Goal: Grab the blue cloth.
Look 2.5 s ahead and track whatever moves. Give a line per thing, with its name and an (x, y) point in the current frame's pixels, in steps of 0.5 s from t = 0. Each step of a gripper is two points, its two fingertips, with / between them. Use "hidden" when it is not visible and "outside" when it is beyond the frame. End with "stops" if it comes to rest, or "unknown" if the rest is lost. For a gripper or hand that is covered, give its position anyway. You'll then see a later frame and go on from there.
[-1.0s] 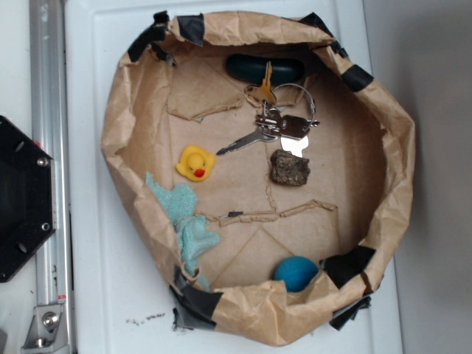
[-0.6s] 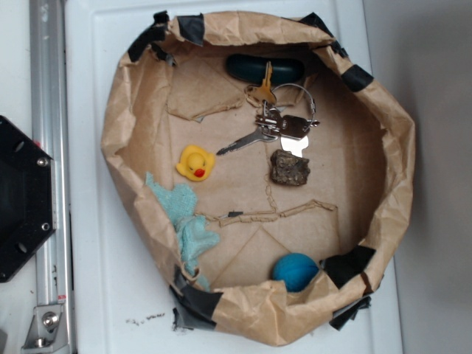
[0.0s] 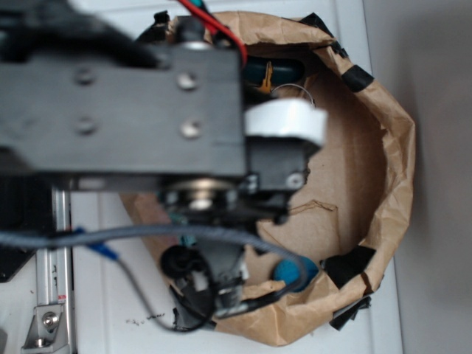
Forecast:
blue ball: (295, 274) (295, 275) (292, 277) (290, 279) stops
robot's right gripper: (173, 145)/(197, 240) (209, 136)/(245, 207) (178, 199)/(218, 259) (173, 230)/(203, 279) (175, 236)/(190, 265) (232, 135)/(240, 156)

